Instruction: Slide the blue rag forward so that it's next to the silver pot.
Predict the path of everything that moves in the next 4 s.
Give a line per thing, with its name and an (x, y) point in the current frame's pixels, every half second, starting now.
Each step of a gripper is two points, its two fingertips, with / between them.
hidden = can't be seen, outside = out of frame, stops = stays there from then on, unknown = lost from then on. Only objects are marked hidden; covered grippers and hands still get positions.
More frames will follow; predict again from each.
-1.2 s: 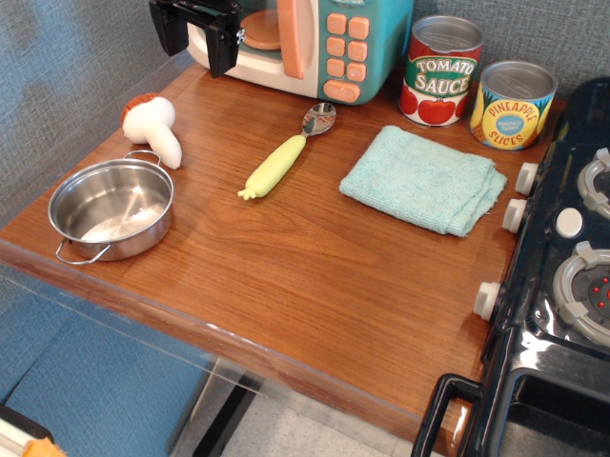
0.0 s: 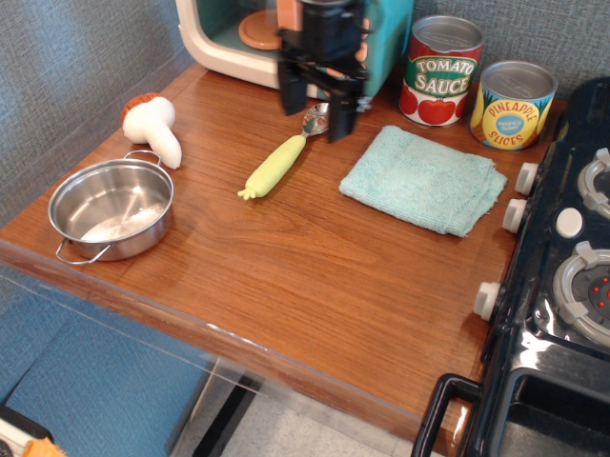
light blue rag: (422, 181) (422, 181) (422, 181) (399, 196) (357, 228) (295, 277) (280, 293) stops
black robot gripper: (292, 113)/(336, 140) (330, 143)/(375, 173) (368, 172)/(413, 206) (343, 185)/(384, 224) (299, 212)/(335, 258) (236, 256)/(264, 310) (226, 256)/(256, 309) (244, 212)/(287, 255) (244, 194)/(293, 233)

